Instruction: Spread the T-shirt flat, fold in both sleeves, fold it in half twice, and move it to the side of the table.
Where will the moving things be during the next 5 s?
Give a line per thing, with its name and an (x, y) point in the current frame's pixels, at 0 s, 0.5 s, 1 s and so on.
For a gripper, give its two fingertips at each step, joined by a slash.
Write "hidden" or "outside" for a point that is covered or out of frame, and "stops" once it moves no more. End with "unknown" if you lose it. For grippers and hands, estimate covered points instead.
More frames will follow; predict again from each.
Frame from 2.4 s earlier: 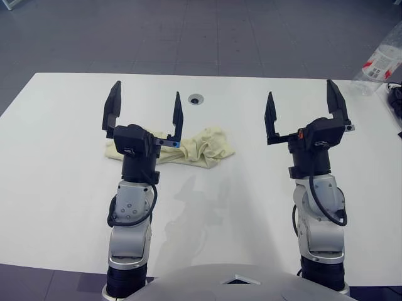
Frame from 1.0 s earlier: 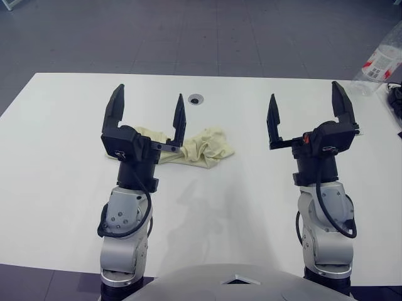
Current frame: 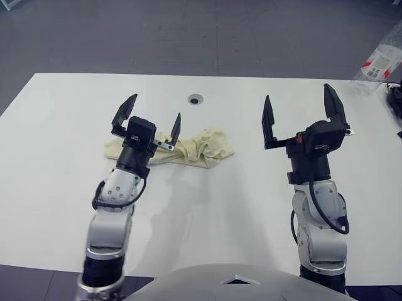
pale yellow T-shirt: (173, 149) (176, 149) (192, 156) (207, 163) (223, 183) (231, 196) (230, 196) stops
left gripper: (136, 94)/(180, 113) (101, 110)/(130, 133) (124, 116)/(147, 137) (147, 121)/(165, 141) (163, 141)/(180, 164) (165, 146)/(187, 171) (179, 125)/(204, 155) (217, 157)/(225, 186) (222, 176)/(224, 205) (219, 180)/(220, 204) (216, 182)/(217, 200)
right gripper: (325, 84)/(268, 95) (318, 83)/(263, 95) (314, 82)/(259, 97) (310, 82)/(255, 98) (308, 81)/(253, 97) (308, 80)/(254, 95) (311, 79)/(256, 93) (307, 75)/(252, 91) (303, 74)/(248, 91) (301, 74)/(246, 92) (299, 75)/(244, 92)

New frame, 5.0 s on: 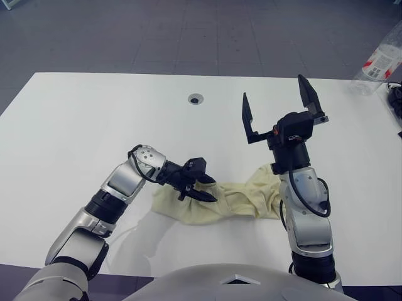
pale yellow T-shirt: (228, 199) (228, 199) (229, 198) (229, 198) (229, 198) (229, 198) (228, 198) (227, 198) (225, 195) (222, 191) (219, 188)
left gripper: (216, 182)/(217, 200) (215, 183)/(218, 189) (208, 183)/(212, 188) (201, 182)/(205, 186) (203, 186)/(208, 190) (201, 189)/(207, 194) (196, 190)/(201, 195) (191, 192)/(196, 197) (191, 191)/(196, 196) (196, 189)/(199, 193) (200, 187)/(202, 191)
right gripper: (299, 75)/(244, 92) (298, 74)/(244, 92) (281, 113)/(245, 141) (264, 152)/(247, 190) (256, 183)/(249, 219) (257, 195)/(254, 223) (262, 194)/(262, 214) (267, 193)/(269, 204) (262, 190)/(265, 198) (251, 187)/(252, 194) (239, 184)/(240, 190)

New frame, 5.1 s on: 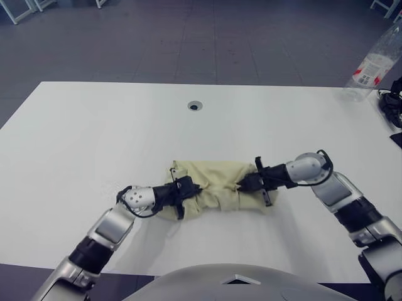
pale yellow T-shirt: (218, 187) (214, 147) (210, 108) (214, 157) (218, 206) (216, 213) (213, 211) (215, 212) (221, 203) stops
left gripper: (200, 186)/(202, 190) (184, 144)/(187, 148) (168, 102)/(171, 105) (163, 178)/(165, 182) (158, 254)/(160, 259) (167, 245)/(167, 271) (173, 215)/(175, 254) (171, 185)/(180, 219) (158, 167)/(173, 197) (155, 162)/(171, 190) (158, 168)/(175, 197)
right gripper: (237, 183)/(237, 189) (242, 134)/(244, 141) (247, 85)/(251, 93) (267, 170)/(269, 175) (286, 255)/(288, 258) (278, 213)/(278, 232) (267, 173)/(269, 205) (263, 182)/(270, 218) (290, 169)/(292, 204) (291, 169)/(290, 203) (285, 139)/(277, 172)

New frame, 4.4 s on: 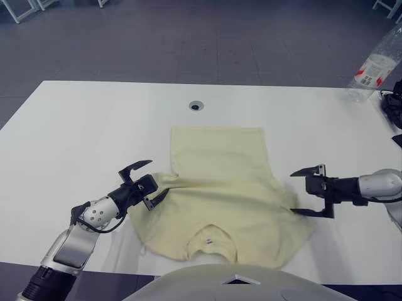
pale yellow T-shirt: (220, 201) (220, 204) (219, 203) (215, 199) (211, 196) (211, 196) (211, 195) (213, 191) (216, 187) stops
left gripper: (153, 161)/(170, 188) (162, 170)/(178, 199) (143, 159)/(161, 187) (136, 157)/(154, 185) (130, 155)/(148, 183) (133, 155)/(152, 182) (132, 152)/(154, 179) (129, 143)/(153, 170) (126, 138)/(152, 165) (118, 132)/(146, 159) (110, 167)/(117, 203)
right gripper: (290, 176)/(290, 209) (297, 142)/(290, 177) (237, 124)/(222, 150) (215, 122)/(203, 149) (198, 118)/(188, 146) (205, 107)/(190, 136) (217, 108)/(201, 136) (237, 124)/(224, 153) (250, 126)/(238, 154) (264, 114)/(247, 142) (315, 78)/(271, 98)

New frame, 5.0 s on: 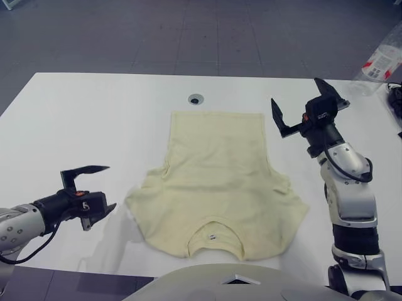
pale yellow T-shirt: (217, 190) (217, 190) (217, 191) (218, 191) (218, 191) (219, 191) (220, 190) (223, 189) stops
left gripper: (110, 167)/(117, 203) (128, 177)/(126, 211) (131, 182)/(129, 205) (132, 196)/(130, 203) (131, 197)/(130, 201) (138, 198)/(137, 202) (153, 191)/(152, 195) (174, 187)/(172, 191) (192, 187)/(190, 191) (202, 179)/(201, 188) (209, 164)/(209, 183)
right gripper: (315, 78)/(271, 98) (296, 91)/(258, 108) (296, 89)/(258, 106) (296, 88)/(257, 105) (295, 88)/(256, 106) (292, 90)/(253, 108) (288, 91)/(249, 110) (283, 95)/(245, 115) (281, 97)/(243, 118) stops

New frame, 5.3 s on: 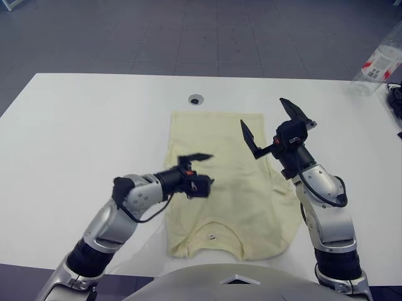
left gripper: (214, 156)/(214, 180) (177, 133)/(189, 161) (157, 138)/(176, 166) (164, 146)/(181, 173) (164, 142)/(182, 168) (166, 141)/(186, 167) (148, 125)/(178, 146) (134, 112)/(172, 129) stops
right gripper: (280, 98)/(241, 119) (279, 97)/(241, 119) (278, 97)/(241, 119) (280, 96)/(242, 118) (279, 96)/(241, 118) (281, 95)/(244, 117) (297, 138)/(279, 166) (309, 175)/(307, 207) (305, 192)/(307, 214) (303, 199)/(305, 208) (302, 202)/(303, 207)

